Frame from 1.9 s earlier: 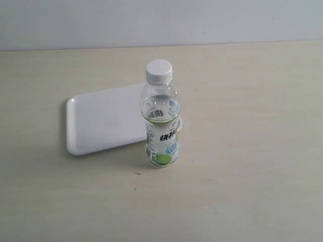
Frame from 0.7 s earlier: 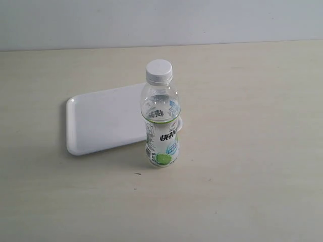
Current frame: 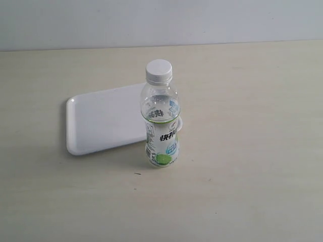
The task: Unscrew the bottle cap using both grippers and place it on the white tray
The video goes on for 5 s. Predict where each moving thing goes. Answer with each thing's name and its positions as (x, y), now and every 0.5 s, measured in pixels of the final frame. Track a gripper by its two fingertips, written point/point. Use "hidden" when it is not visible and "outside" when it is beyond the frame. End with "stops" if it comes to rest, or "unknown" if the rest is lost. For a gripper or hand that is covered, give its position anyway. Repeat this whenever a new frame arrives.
robot's left gripper: outside outside (32, 98)/(32, 98) (96, 127)/(96, 127) (123, 139)/(124, 143) (137, 127)/(147, 169) (143, 125)/(156, 167) (143, 114)/(158, 153) (161, 112)/(174, 154) (157, 107)/(174, 146) (155, 108)/(172, 146)

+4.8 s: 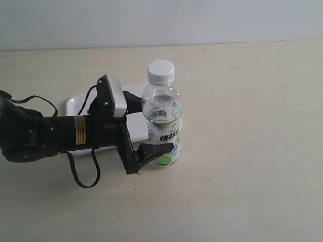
white bottle cap: (161, 71) (161, 71) (161, 71) (165, 76) stops
robot's left gripper: (156, 107)/(174, 146) (155, 107)/(172, 146) (170, 107)/(187, 149) (167, 111)/(183, 150) (170, 116)/(181, 142) (172, 123)/(184, 147) stops
robot's right gripper: outside outside outside outside outside outside outside outside outside (182, 52)/(207, 43) (147, 64)/(173, 51)

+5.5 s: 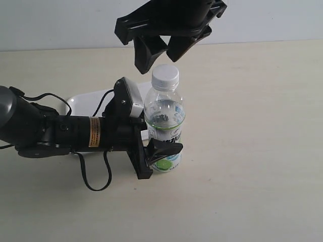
robot's right gripper: (141, 70)/(172, 56) (153, 75)/(185, 60) (154, 81)/(182, 68) (155, 85)/(173, 67) (168, 90)/(164, 65) (152, 95)/(160, 63) (133, 51)/(171, 39) (140, 46)/(180, 35) (162, 77)/(199, 62) (145, 77)/(181, 65) (145, 78)/(181, 65)

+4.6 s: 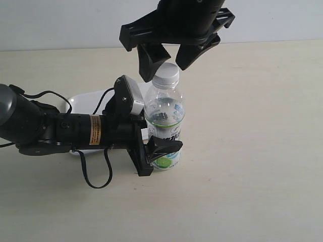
robot's right gripper: (145, 78)/(181, 65) (145, 78)/(181, 65) (149, 76)/(184, 63) (150, 79)/(183, 66) (152, 80)/(176, 68) (166, 88)/(165, 64) (174, 86)/(167, 61) (170, 87)/(164, 61) (162, 93)/(159, 59) (152, 72)/(167, 40) (143, 72)/(185, 60)

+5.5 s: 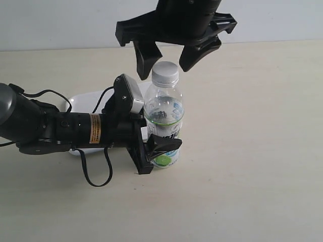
clear plastic bottle with lime label: (164, 120) (164, 120) (164, 120) (164, 120) (165, 120) (165, 120) (169, 119) stops
white bottle cap: (166, 73) (166, 73) (166, 73) (166, 73) (167, 72) (168, 72) (178, 70) (187, 68) stops
robot's right gripper: (142, 74)/(183, 65) (138, 68)/(179, 59) (141, 74)/(177, 66) (145, 75)/(181, 66) (150, 74)/(176, 67) (152, 79)/(171, 64) (161, 84)/(161, 61) (165, 69)/(165, 69) (144, 63)/(146, 47) (143, 10)/outside outside

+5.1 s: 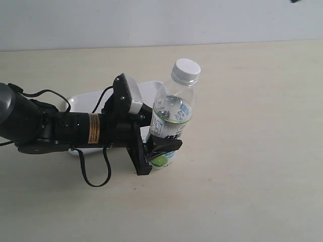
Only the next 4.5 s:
robot's right gripper: outside (224, 50)/(262, 51) (185, 61)/(219, 62) (186, 55)/(220, 53) (177, 67)/(212, 60) (171, 70)/(204, 64) (174, 73)/(200, 68) (176, 76)/(197, 70) (184, 86)/(192, 67) (192, 86)/(189, 63)

